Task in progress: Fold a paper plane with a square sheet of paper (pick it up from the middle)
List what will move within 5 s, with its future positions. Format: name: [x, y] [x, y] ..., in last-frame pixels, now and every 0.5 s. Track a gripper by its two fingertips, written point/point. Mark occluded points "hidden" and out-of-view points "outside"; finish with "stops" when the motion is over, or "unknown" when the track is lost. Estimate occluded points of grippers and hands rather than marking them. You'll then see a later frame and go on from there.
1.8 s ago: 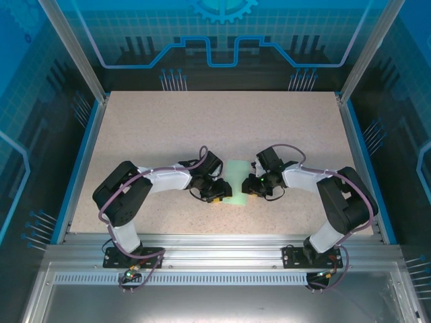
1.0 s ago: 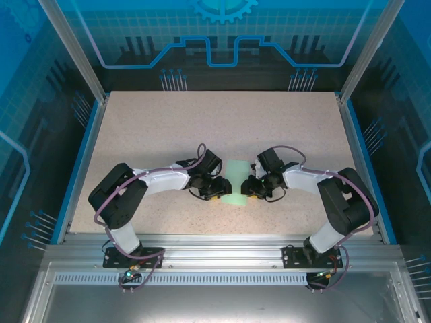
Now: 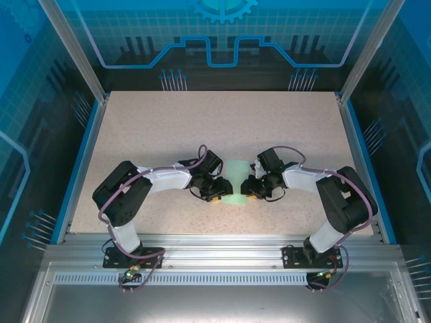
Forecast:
robot's left gripper: [220, 199]/[230, 195] [224, 199]/[234, 195] [227, 195]/[236, 191] [224, 192]/[233, 188] [222, 194]/[232, 190] [216, 196]/[225, 192] [198, 185]/[207, 179] [186, 187]/[196, 181] stops
robot's right gripper: [242, 193]/[246, 195] [242, 193]/[247, 195] [242, 193]/[247, 195] [244, 194]/[249, 196] [244, 194]/[251, 195] [245, 190]/[254, 190] [233, 202]/[239, 190] [234, 207]/[235, 194] [233, 204]/[233, 194] [233, 198]/[234, 194] [233, 206]/[235, 195]

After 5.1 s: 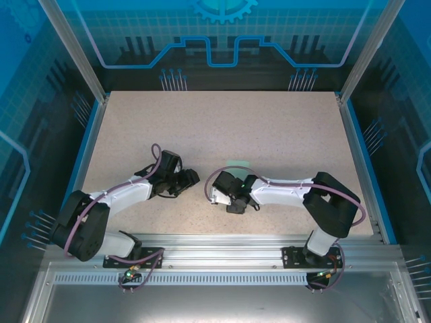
robot's left gripper: [187, 187]/[197, 180] [187, 187]/[197, 181] [189, 187]/[199, 181] [211, 180]/[222, 172] [220, 187]/[231, 179] [227, 183]/[233, 179] [230, 181]/[236, 176] [230, 181]/[237, 176] [230, 181]/[236, 176] [225, 181]/[235, 173] [219, 177]/[228, 170]
robot's right gripper: [234, 206]/[235, 196] [235, 199]/[236, 193] [236, 195]/[236, 195] [234, 197]/[234, 197] [236, 196]/[236, 196] [235, 199]/[238, 192] [231, 199]/[236, 189] [227, 197]/[233, 188] [231, 192]/[231, 191] [233, 192]/[233, 192] [238, 191]/[238, 191]

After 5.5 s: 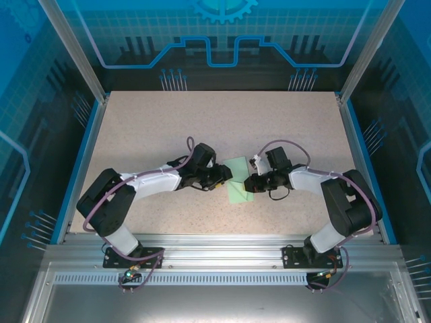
light green folded paper: [238, 180] [238, 180] [238, 180] [238, 180] [238, 180] [239, 180] [236, 177] [221, 163] [212, 168] [220, 189] [219, 190]
robot's left gripper: [223, 182]/[231, 178] [231, 184]/[237, 181] [234, 184]/[240, 180] [235, 183]/[240, 180] [235, 183]/[241, 179] [235, 182]/[242, 177] [227, 180]/[234, 175] [185, 178]/[193, 172] [174, 186]/[183, 179] [172, 194]/[181, 188] [184, 196]/[192, 190]
robot's right gripper: [244, 187]/[244, 187] [244, 184]/[245, 184] [244, 185]/[247, 185] [244, 187]/[249, 188] [246, 184]/[247, 184] [246, 184]/[247, 184] [245, 179]/[245, 179] [223, 151]/[223, 151] [221, 163]/[221, 163] [225, 186]/[225, 186] [213, 197]/[213, 197]

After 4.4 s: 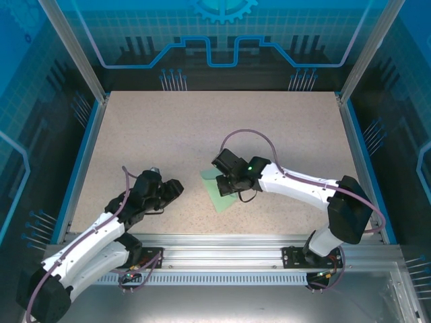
robot's left gripper: [172, 194]/[180, 187] [181, 196]/[189, 190] [195, 200]/[203, 196] [197, 196]/[204, 192] [199, 197]/[206, 193] [203, 199]/[210, 196] [208, 200]/[215, 197] [208, 200]/[215, 198] [211, 200]/[217, 197] [214, 199]/[219, 197] [216, 198]/[221, 197]
robot's right gripper: [225, 185]/[225, 185] [214, 195]/[214, 195] [223, 204]/[223, 204] [215, 202]/[215, 202] [220, 204]/[220, 204] [224, 200]/[224, 200] stops

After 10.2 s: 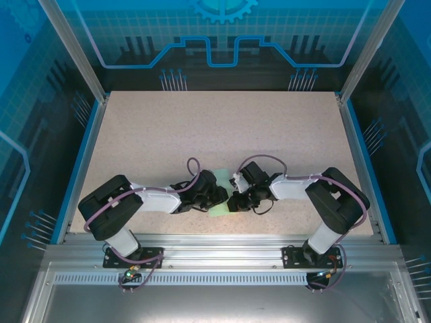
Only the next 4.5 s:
robot's left gripper: [221, 199]/[226, 197] [222, 199]/[226, 197] [223, 199]/[227, 197] [223, 199]/[227, 197] [217, 196]/[222, 194] [204, 191]/[208, 188] [202, 187]/[208, 184] [217, 193]/[222, 191] stops
robot's right gripper: [229, 210]/[230, 210] [233, 210]/[235, 210] [241, 210]/[242, 210] [233, 208]/[233, 208] [232, 208]/[232, 208] [231, 208]/[231, 208] [230, 207]/[231, 208] [229, 205]/[231, 205] [228, 209]/[229, 209] [237, 212]/[239, 212]

